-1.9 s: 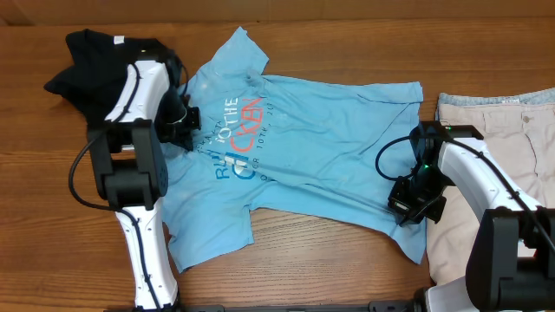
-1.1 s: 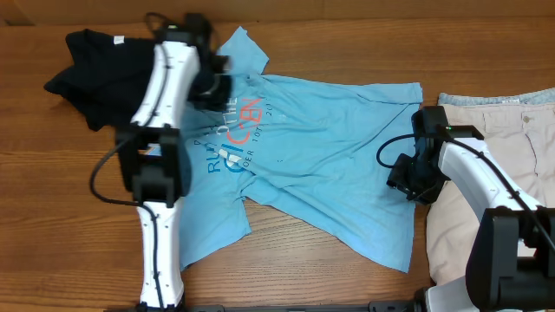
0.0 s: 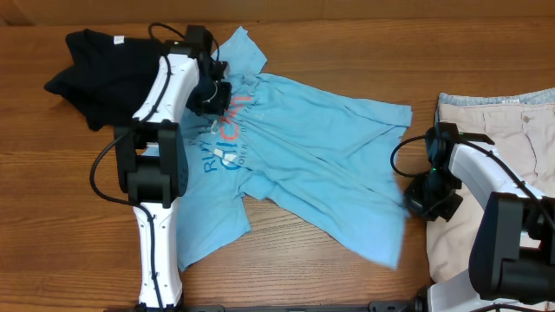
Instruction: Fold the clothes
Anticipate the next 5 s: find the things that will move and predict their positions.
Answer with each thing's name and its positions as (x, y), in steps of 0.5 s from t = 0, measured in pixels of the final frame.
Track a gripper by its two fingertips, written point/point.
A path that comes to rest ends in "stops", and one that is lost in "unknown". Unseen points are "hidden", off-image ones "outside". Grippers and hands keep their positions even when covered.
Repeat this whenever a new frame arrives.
light blue printed t-shirt: (267, 152) (269, 151) (271, 149) (272, 148) (285, 143) (298, 137) (310, 132) (314, 130) (314, 130) (306, 131) (304, 132)
robot's left gripper: (220, 113)/(221, 113) (211, 90)/(217, 90) (201, 54)/(210, 55) (160, 47)/(185, 50) (165, 113)/(187, 114) (169, 121)/(194, 121) (167, 123)/(199, 121) (217, 135)/(218, 135) (229, 142)/(229, 142) (172, 106)/(173, 106) (214, 93)/(215, 93)
robot's right gripper: (418, 217)/(421, 219) (397, 163)/(404, 168) (377, 158)/(377, 158) (437, 111)/(437, 111) (405, 99)/(405, 99) (368, 142)/(368, 142) (429, 93)/(429, 93) (420, 71)/(422, 73) (386, 107)/(387, 108) (364, 141)/(368, 142) (363, 168)/(368, 170)

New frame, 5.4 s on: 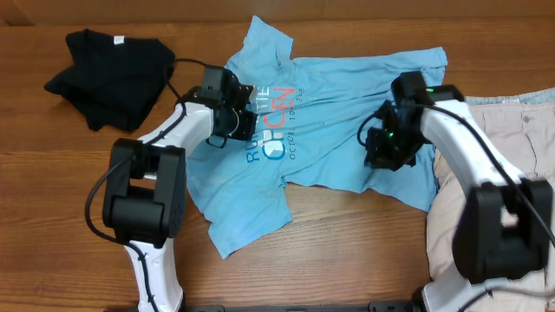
light blue printed t-shirt: (304, 132) (295, 128) (289, 125) (284, 122) (283, 121) (283, 121) (283, 121) (283, 121) (283, 120) (296, 124) (330, 158)
robot's left gripper: (252, 130)/(252, 130) (221, 103)/(221, 103) (211, 78)/(216, 78) (167, 54)/(178, 54) (137, 85)/(172, 83) (174, 150)/(203, 147) (201, 210)/(227, 205) (215, 233)/(228, 230) (212, 215)/(212, 215) (93, 81)/(93, 81) outside
robot's right gripper: (366, 163)/(371, 164) (374, 154)/(380, 155) (388, 157)/(411, 165) (396, 191)/(419, 200) (386, 206)/(398, 212) (390, 202)/(390, 203) (390, 202)/(390, 203) (390, 203)/(390, 203) (395, 202)/(395, 202) (475, 122)/(476, 123) (550, 130)/(551, 130)

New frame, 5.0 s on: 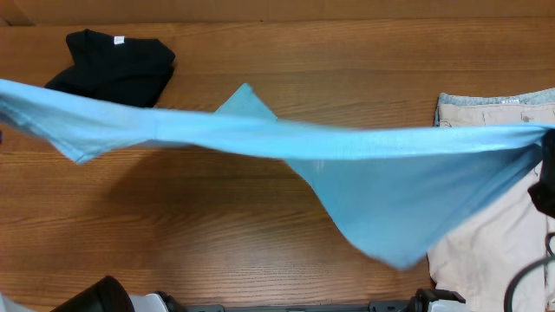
light blue printed t-shirt: (330, 158) (273, 147) (330, 26) (319, 58) (308, 89) (297, 117) (290, 127) stops
robot's left gripper: outside outside outside (139, 62)/(140, 61) (150, 149)/(150, 149) (133, 202)/(133, 202) (114, 226)/(125, 219) (100, 178)/(125, 161) (143, 147)/(163, 143) (137, 139)/(152, 136) (142, 141)/(157, 139)
robot's right gripper: (550, 130)/(551, 130) (489, 2)/(490, 2) outside (437, 109)/(438, 109) (420, 189)/(420, 189) (425, 210)/(425, 210) (418, 210)/(443, 220) (417, 193)/(443, 204) (404, 178)/(429, 192) stops

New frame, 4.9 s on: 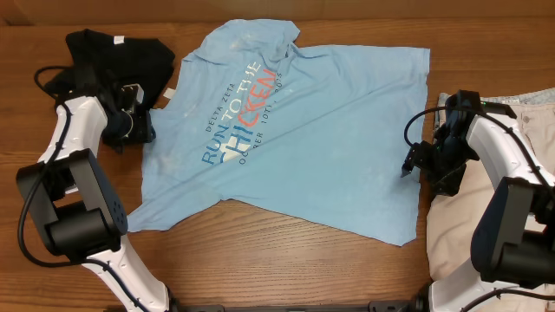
light blue printed t-shirt: (288, 131) (288, 131) (288, 131) (288, 131) (287, 131) (286, 129) (284, 128) (281, 123) (266, 100) (265, 101) (273, 140)
robot's left gripper: (139, 138)/(154, 136) (143, 138)/(160, 136) (154, 137)/(154, 136) (151, 136)/(151, 136) (147, 135)/(147, 134) (147, 135)/(148, 135) (148, 136)/(148, 135) (130, 88)/(130, 88) (64, 41)/(64, 41) outside outside
robot's right gripper: (402, 177)/(429, 192) (402, 178)/(429, 193) (402, 180)/(429, 195) (411, 177)/(434, 192) (401, 186)/(421, 199) (405, 180)/(419, 189) (408, 193)/(409, 193) (429, 164)/(429, 164) (481, 121)/(481, 121) (541, 80)/(541, 80) outside

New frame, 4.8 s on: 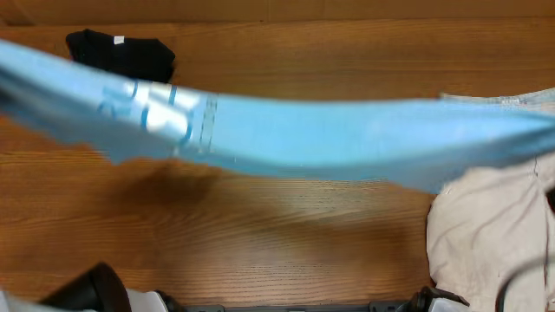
light blue printed t-shirt: (273, 133) (272, 156) (287, 162) (297, 151) (297, 151) (297, 151) (280, 154) (263, 158) (256, 160) (251, 162) (251, 162)
robot's left gripper: outside outside (175, 47)/(178, 48) (175, 67)/(204, 68) (128, 71)/(161, 69) (182, 130)/(195, 128) (202, 131)/(202, 130) (165, 151)/(165, 151) (147, 159)/(147, 159) stops
robot's right gripper: outside (548, 138)/(549, 139) (444, 92)/(444, 93) (422, 91)/(440, 104) (439, 106)/(461, 122) (402, 150)/(420, 161) (401, 150)/(420, 161) (399, 146)/(419, 156) (364, 119)/(387, 124) (364, 115)/(384, 117) (362, 114)/(378, 116)

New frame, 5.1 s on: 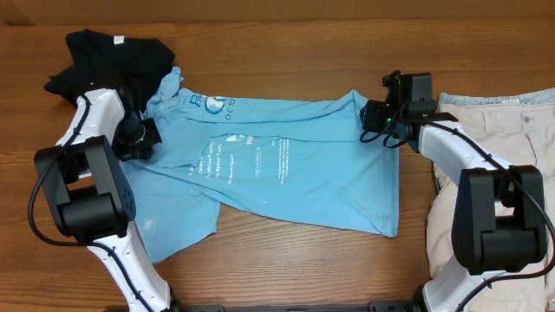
robot's left gripper: (147, 158)/(147, 158) (147, 158)/(147, 158) (147, 158)/(148, 158) (148, 160)/(150, 159) (164, 123)/(171, 121) (220, 111)/(221, 111) (250, 118)/(251, 118) (255, 115)/(255, 115) (236, 80)/(236, 80) (279, 105)/(280, 105) (273, 114)/(273, 114)
robot's right gripper: (361, 114)/(377, 116) (364, 118)/(365, 118) (395, 90)/(404, 92) (390, 111)/(392, 112) (376, 131)/(377, 132) (377, 131)/(377, 131) (376, 132)/(377, 132) (376, 134)/(377, 134) stops

